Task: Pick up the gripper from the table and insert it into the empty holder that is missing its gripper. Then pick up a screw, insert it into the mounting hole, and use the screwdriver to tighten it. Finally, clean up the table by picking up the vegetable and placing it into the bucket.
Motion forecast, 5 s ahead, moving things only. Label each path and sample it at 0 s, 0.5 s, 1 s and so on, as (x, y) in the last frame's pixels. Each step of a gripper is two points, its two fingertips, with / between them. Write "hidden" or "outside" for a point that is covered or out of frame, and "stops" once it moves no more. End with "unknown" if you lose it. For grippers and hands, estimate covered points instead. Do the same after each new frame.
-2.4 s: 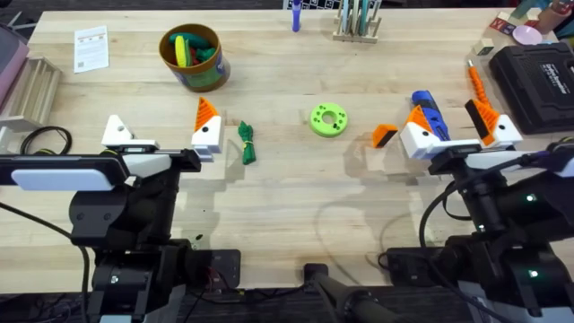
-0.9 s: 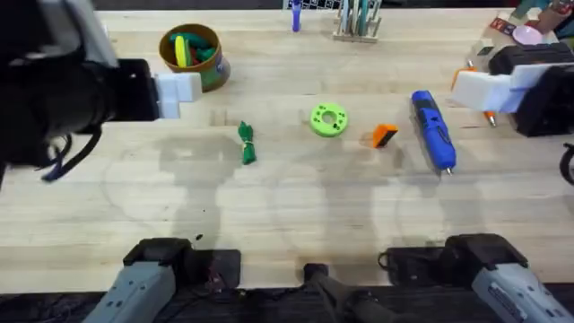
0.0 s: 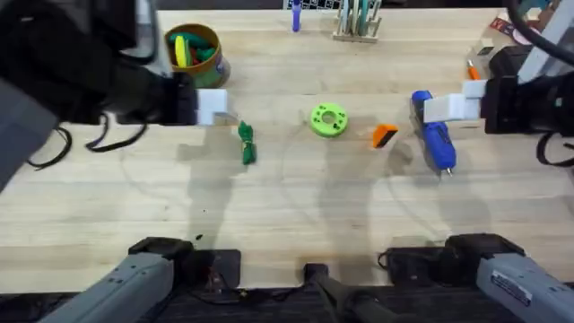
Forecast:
green toy vegetable bundle: (247, 143) (247, 143) (247, 143) (245, 143) (238, 143) stops
left gripper: (143, 113)/(220, 115) (177, 123)/(242, 129) (210, 132)/(265, 143) (210, 131)/(259, 141) (221, 129)/(247, 139) (219, 112)/(235, 121) (199, 91)/(234, 97) (178, 89)/(245, 93) (166, 91)/(251, 95) (159, 91)/(246, 94) (136, 68)/(234, 65)

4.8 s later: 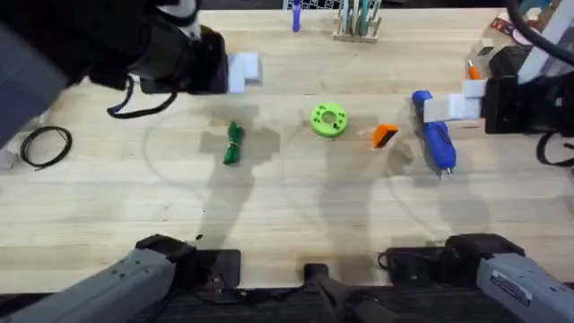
left gripper: (151, 80)/(242, 81) (120, 66)/(219, 53) (103, 69)/(205, 52) (110, 70)/(220, 71) (144, 80)/(246, 101) (187, 99)/(271, 136) (218, 119)/(285, 167) (231, 125)/(292, 185) (235, 128)/(293, 189) stops

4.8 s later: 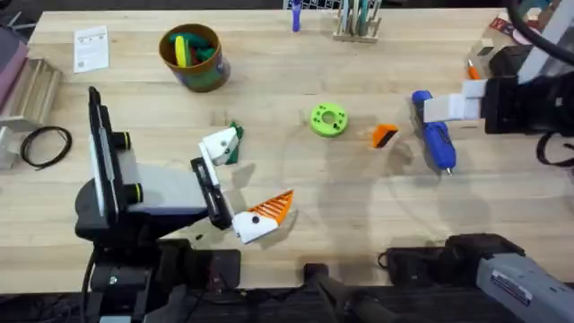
orange gripper finger piece: (385, 135) (385, 135) (385, 135) (385, 135) (385, 135) (385, 135) (385, 135) (385, 135) (384, 135) (363, 122) (338, 106)
right gripper: (434, 112)/(507, 112) (434, 112)/(507, 112) (433, 112)/(506, 112) (392, 131)/(450, 128) (369, 137)/(421, 133) (363, 130)/(415, 130) (361, 131)/(411, 132) (370, 133)/(401, 134) (379, 134)/(392, 134) (360, 122)/(369, 123) (334, 107)/(341, 110)

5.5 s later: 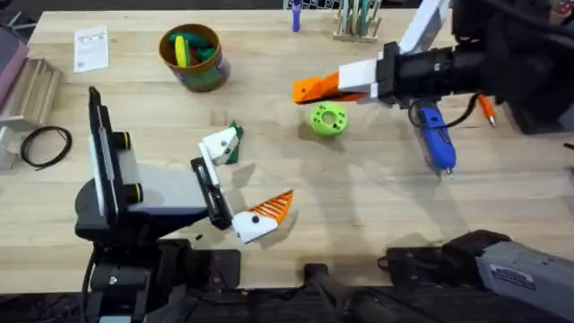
orange gripper finger piece: (312, 90) (300, 85) (288, 81) (282, 93) (283, 120) (277, 130) (268, 142) (262, 151) (252, 154) (248, 152) (245, 150)
right gripper: (308, 92)/(313, 97) (302, 86)/(306, 95) (296, 80)/(299, 93) (293, 90)/(297, 106) (294, 114)/(299, 129) (288, 124)/(294, 138) (280, 135)/(286, 149) (274, 143)/(280, 156) (264, 146)/(270, 159) (259, 144)/(266, 157) (255, 141)/(261, 155)

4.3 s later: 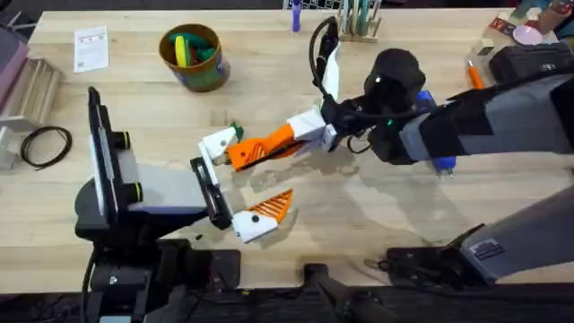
orange gripper finger piece: (248, 153) (247, 152) (242, 148) (238, 143) stops
left gripper: (234, 127)/(292, 188) (233, 127)/(292, 188) (232, 127)/(291, 185) (230, 126)/(290, 183) (230, 126)/(290, 182) (244, 130)/(290, 183) (265, 137)/(291, 185) stops
right gripper: (260, 144)/(266, 158) (258, 143)/(265, 156) (250, 138)/(256, 152) (241, 134)/(247, 149) (238, 132)/(244, 147) (235, 130)/(246, 148) (248, 120)/(271, 138) (290, 105)/(323, 112) (323, 97)/(365, 93) (322, 113)/(367, 107) (317, 125)/(362, 118)

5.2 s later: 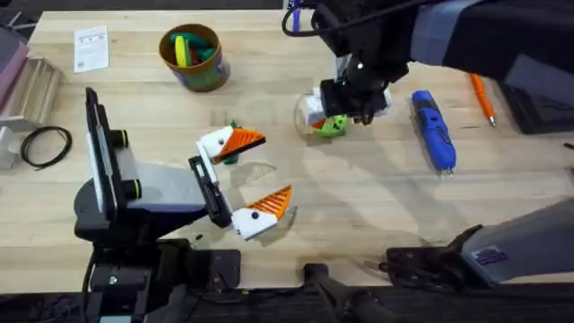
small black screw: (335, 126) (335, 126) (335, 126) (335, 126) (335, 126) (335, 126) (334, 126) (332, 127) (334, 120) (340, 101) (346, 83)
right gripper: (313, 127)/(356, 121) (311, 127)/(354, 122) (309, 127)/(352, 123) (310, 128)/(351, 124) (311, 129)/(349, 126) (315, 129)/(344, 127) (326, 128)/(336, 128) (329, 128)/(334, 128) (332, 119)/(336, 120) (338, 100)/(343, 100) (344, 80)/(349, 81)

